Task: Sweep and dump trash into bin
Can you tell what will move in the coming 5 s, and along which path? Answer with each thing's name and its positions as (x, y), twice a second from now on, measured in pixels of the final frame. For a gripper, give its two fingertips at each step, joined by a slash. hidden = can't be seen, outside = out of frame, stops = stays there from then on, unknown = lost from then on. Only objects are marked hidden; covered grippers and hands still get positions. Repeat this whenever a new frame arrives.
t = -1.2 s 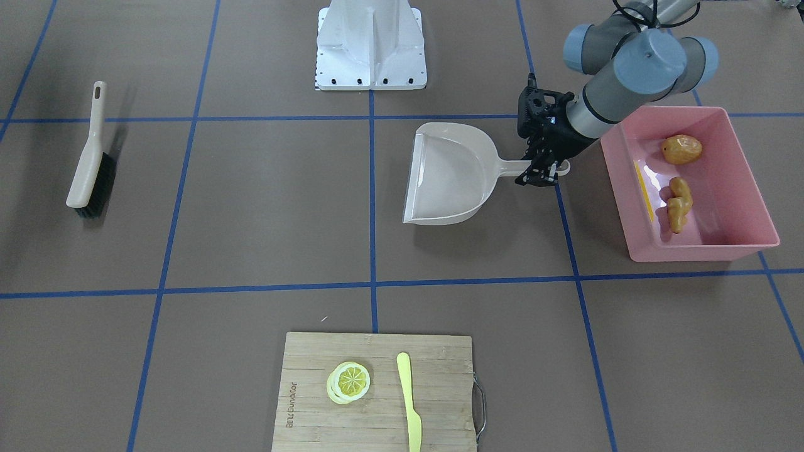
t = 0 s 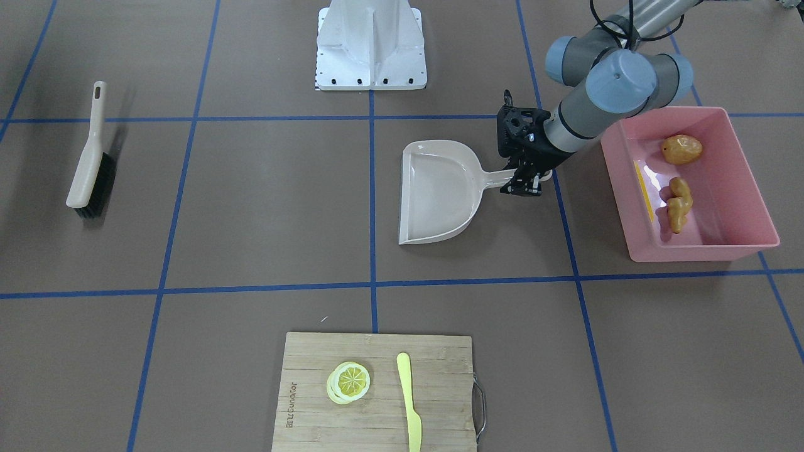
robot's left gripper: (503, 191)/(503, 176) (503, 191)/(502, 173) (519, 191)/(516, 155) (607, 199)/(587, 162) (717, 180)/(674, 151) (775, 149)/(725, 136) outside/(783, 138) outside outside outside outside

